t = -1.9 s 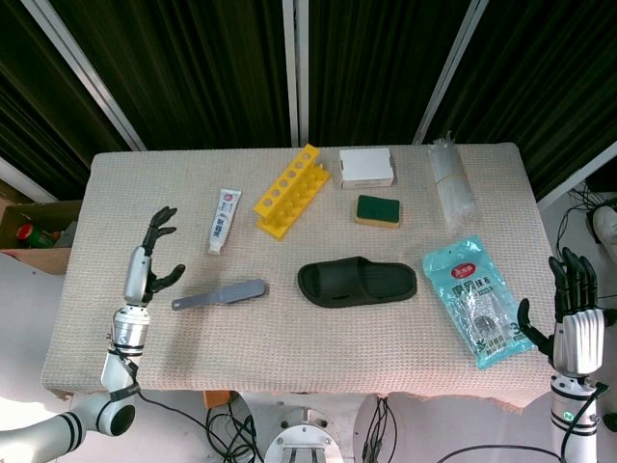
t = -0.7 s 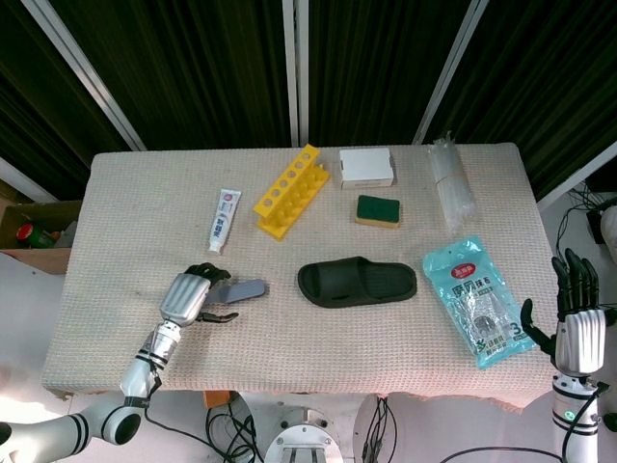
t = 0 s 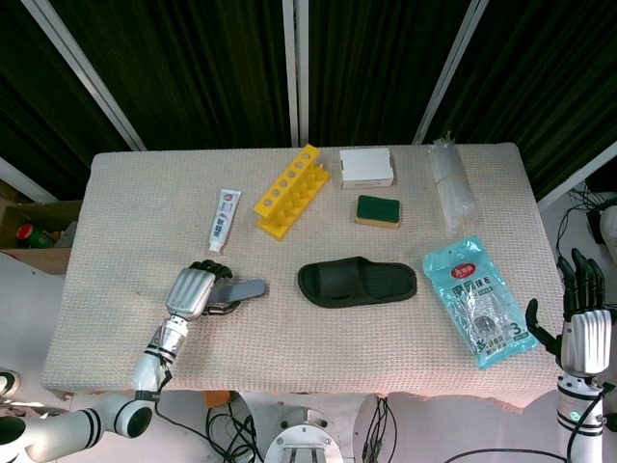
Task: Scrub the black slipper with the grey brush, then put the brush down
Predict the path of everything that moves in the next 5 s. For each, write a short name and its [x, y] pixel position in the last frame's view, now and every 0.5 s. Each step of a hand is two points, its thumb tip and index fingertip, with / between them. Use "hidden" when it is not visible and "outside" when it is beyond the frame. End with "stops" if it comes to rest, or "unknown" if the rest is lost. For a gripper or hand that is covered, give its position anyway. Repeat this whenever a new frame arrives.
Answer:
grey brush: [221, 294] [221, 294] [221, 294] [221, 293] [219, 290] [220, 286] [221, 283] [221, 276] [213, 261] [213, 251] [242, 250]
left hand: [239, 302]/[231, 276] [238, 302]/[230, 280] [237, 302]/[231, 281] [237, 301]/[231, 282] [234, 300]/[231, 282] [235, 296]/[233, 278] [238, 292]/[236, 273] [236, 285]/[234, 267] [227, 271]/[224, 251] [228, 259]/[226, 240] [255, 259]/[255, 240]
right hand: [534, 299]/[561, 258] [532, 301]/[558, 258] [532, 302]/[558, 259] [531, 302]/[556, 259] [530, 302]/[555, 259] [529, 302]/[553, 258] [528, 302]/[552, 259] [513, 300]/[531, 257] [464, 301]/[456, 260] [417, 307]/[395, 276] [414, 312]/[392, 284]

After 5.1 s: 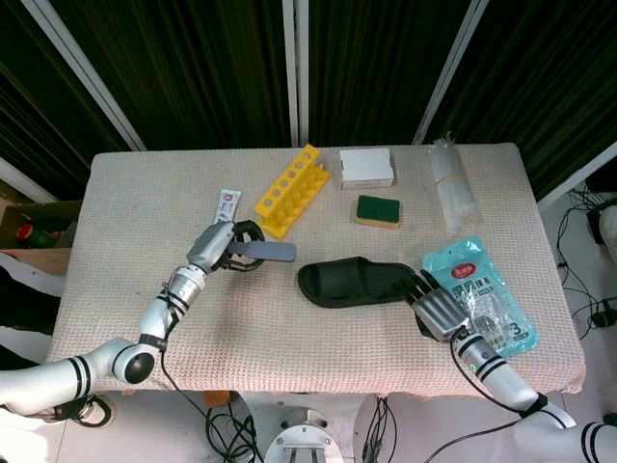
grey brush: [249, 250] [264, 252] [279, 261] [292, 267] [294, 265] [296, 264] [304, 286] [281, 255] [299, 283] [298, 268] [295, 268]
left hand: [262, 259]/[262, 240] [277, 262]/[277, 243] [290, 273]/[290, 254] [302, 279]/[303, 258] [305, 276]/[307, 255] [307, 276]/[308, 255] [312, 298]/[315, 277] [292, 266]/[293, 245] [308, 296]/[312, 274] [309, 280]/[311, 259] [306, 280]/[308, 259]

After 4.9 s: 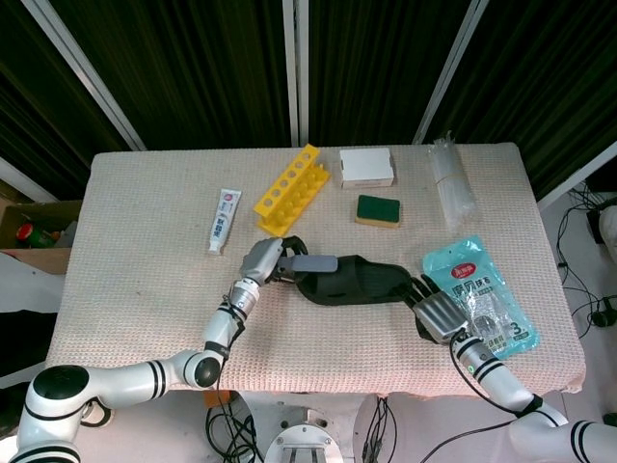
grey brush: [293, 263] [303, 287] [289, 257] [273, 257] [228, 276] [217, 283] [210, 289] stops
left hand: [305, 275]/[306, 254] [311, 299]/[315, 278] [301, 267]/[301, 246] [285, 267]/[284, 247] [240, 288]/[242, 268] [228, 295]/[231, 275] [223, 300]/[224, 280] [223, 301]/[225, 278] [221, 300]/[230, 273] [221, 301]/[231, 268] [214, 295]/[221, 253]
right hand: [415, 317]/[395, 290] [415, 317]/[395, 290] [416, 317]/[396, 289] [419, 315]/[400, 284] [426, 304]/[410, 263] [442, 294]/[425, 254] [451, 287]/[433, 248] [452, 286]/[433, 246] [455, 285]/[437, 245] [458, 285]/[441, 244] [467, 284]/[451, 242]

